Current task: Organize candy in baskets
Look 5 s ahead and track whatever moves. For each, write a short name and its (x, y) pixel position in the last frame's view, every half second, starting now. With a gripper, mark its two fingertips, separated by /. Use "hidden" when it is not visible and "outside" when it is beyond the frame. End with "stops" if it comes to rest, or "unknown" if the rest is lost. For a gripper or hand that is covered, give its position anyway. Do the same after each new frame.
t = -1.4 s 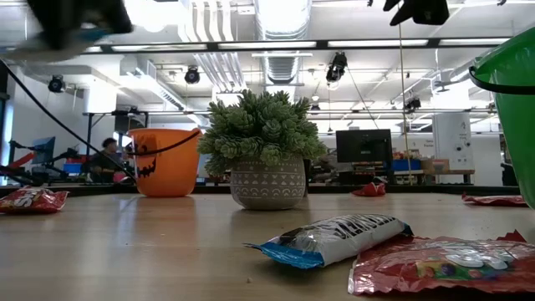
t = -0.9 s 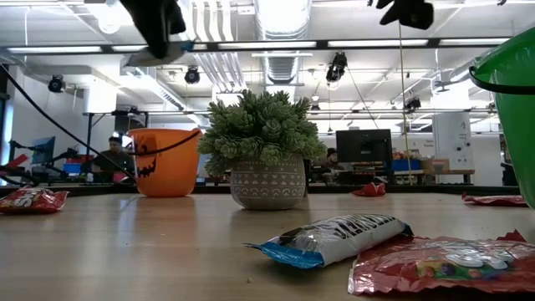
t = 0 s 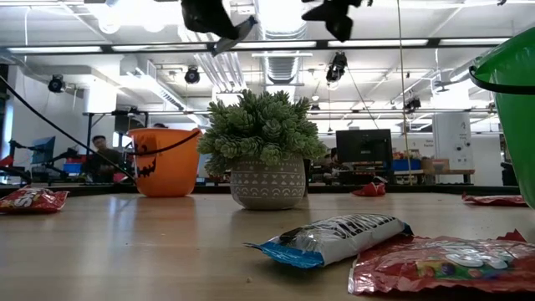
white and blue Hershey's bar: (234, 36) (237, 37) (240, 39) (242, 39) (243, 40) (255, 55) (273, 76) hidden hidden hidden hidden
robot's left gripper: (234, 38)/(234, 38) (245, 33)/(245, 33) (246, 36)/(246, 36) (247, 36)/(247, 36) (245, 38)/(245, 36) (236, 40)/(237, 35) (211, 55)/(209, 50) (184, 65)/(181, 59) (190, 67)/(188, 62) (196, 62)/(196, 53) (202, 60)/(202, 50)
robot's right gripper: (302, 2)/(302, 16) (269, 9)/(270, 30) (247, 11)/(249, 31) (244, 25)/(245, 30) (244, 27)/(244, 28) (254, 41)/(254, 41) (280, 87)/(281, 87) (281, 114)/(285, 117) (289, 68)/(293, 74) (330, 24)/(333, 32) outside

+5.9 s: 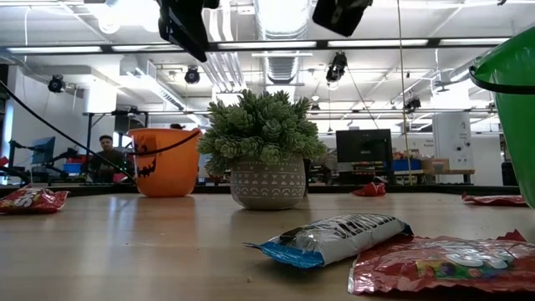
white and blue Hershey's bar: (332, 239) (332, 239) (332, 239) (332, 239) (332, 239) (332, 239) (330, 232) (331, 228) (330, 232) (324, 237) (324, 237)
robot's left gripper: (204, 59)/(207, 50) (202, 60)/(202, 52) (201, 60)/(201, 52) (198, 62)/(197, 54) (197, 62)/(195, 54) (196, 62)/(194, 55) (193, 64)/(191, 56) (189, 65)/(186, 58) (186, 66)/(182, 59) stops
robot's right gripper: outside (331, 4)/(319, 30) outside/(311, 18) (358, 10)/(334, 49) (360, 56)/(336, 88) (355, 123)/(328, 147) (364, 187)/(335, 202) (353, 192)/(352, 193) (343, 138)/(343, 138) (355, 140)/(353, 142) (355, 135)/(329, 158)

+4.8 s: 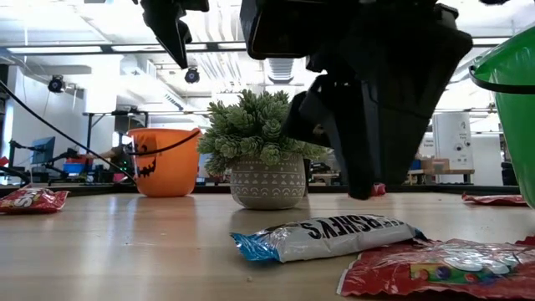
white and blue Hershey's bar: (324, 237) (324, 237) (322, 235) (329, 223) (326, 184) (300, 135) (273, 86) (273, 84) (294, 103) hidden hidden
red Skittles packet: (443, 269) (443, 269) (443, 269) (456, 273) (464, 268) stops
robot's left gripper: (184, 67)/(180, 59) (184, 67)/(180, 59) (184, 67)/(180, 59) (184, 67)/(179, 60) (182, 67)/(178, 60) (173, 71)/(170, 64) (164, 76)/(162, 74) (157, 77)/(154, 74) (154, 77)/(154, 74) stops
robot's right gripper: (363, 132)/(343, 151) (353, 143)/(324, 166) (354, 199)/(326, 213) (357, 203)/(355, 204) (346, 150)/(345, 151) (296, 87)/(296, 87) (262, 58)/(262, 58) (282, 85)/(282, 85) (302, 105)/(302, 105) (293, 110)/(293, 110) (290, 109)/(292, 110)

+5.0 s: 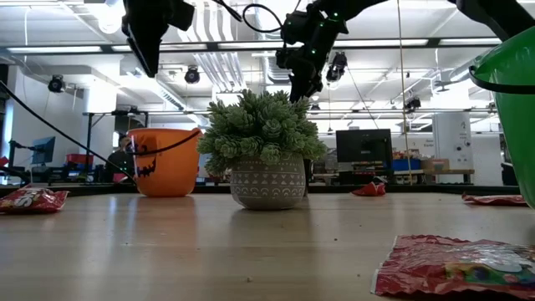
robot's left gripper: (151, 77)/(154, 73) (138, 77)/(141, 73) (130, 72)/(127, 64) (108, 72)/(110, 65) (59, 91)/(70, 87) (75, 115)/(92, 112) (53, 131)/(73, 130) (30, 142)/(63, 142) (23, 160)/(61, 164) (15, 185)/(55, 189) (13, 194)/(53, 197)
robot's right gripper: (290, 109)/(292, 110) (293, 103)/(295, 104) (305, 72)/(308, 75) (313, 66)/(317, 70) (309, 62)/(314, 65) (319, 61)/(323, 65) (320, 58)/(323, 62) (321, 55)/(324, 59) (317, 48)/(320, 53) (314, 40)/(316, 46) (313, 38)/(315, 43)

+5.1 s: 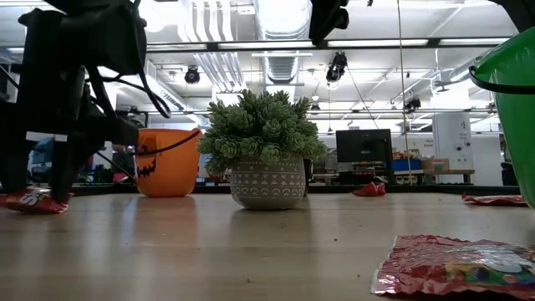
red Skittles packet: (35, 201) (45, 193) (70, 171) (95, 135) (120, 98) (143, 82) (160, 75) (162, 82) (169, 88) (174, 92) hidden
robot's left gripper: (15, 199)/(54, 201) (47, 197)/(49, 198) (73, 175)/(73, 175) (107, 129)/(107, 129) (119, 104)/(119, 104) (151, 74)/(151, 74) (163, 77)/(163, 77) (166, 81)/(166, 81) (175, 88)/(176, 88) (175, 92)/(178, 91) (174, 92)/(181, 90)
robot's right gripper: (313, 38)/(315, 43) (313, 38)/(315, 43) (313, 38)/(315, 43) (313, 38)/(316, 44) (313, 17)/(317, 26) outside/(318, 5) (306, 12)/(309, 21) (310, 36)/(312, 39) (320, 56)/(322, 58) (329, 65)/(331, 66) (334, 70)/(337, 71)

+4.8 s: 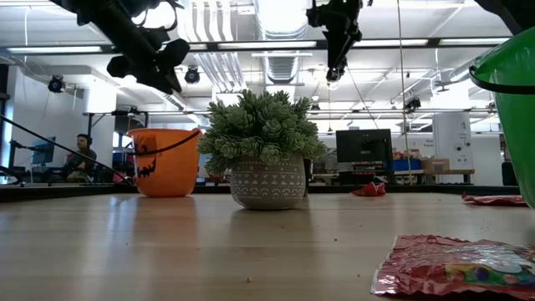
robot's left gripper: (174, 92)/(180, 90) (179, 87)/(186, 85) (188, 79)/(194, 76) (188, 79)/(193, 75) (190, 76)/(195, 72) (190, 75)/(195, 71) (191, 73)/(197, 69) (194, 60)/(199, 56) (184, 58)/(190, 55) (184, 60)/(190, 56) (183, 55)/(189, 51)
robot's right gripper: (332, 68)/(335, 69) (338, 73)/(341, 74) (350, 99)/(353, 100) (359, 104)/(365, 107) (406, 102)/(411, 107) (421, 108)/(426, 112) (466, 127)/(473, 134) (478, 167)/(485, 173) (490, 178)/(496, 184) (491, 183)/(497, 188) (509, 201)/(515, 204)

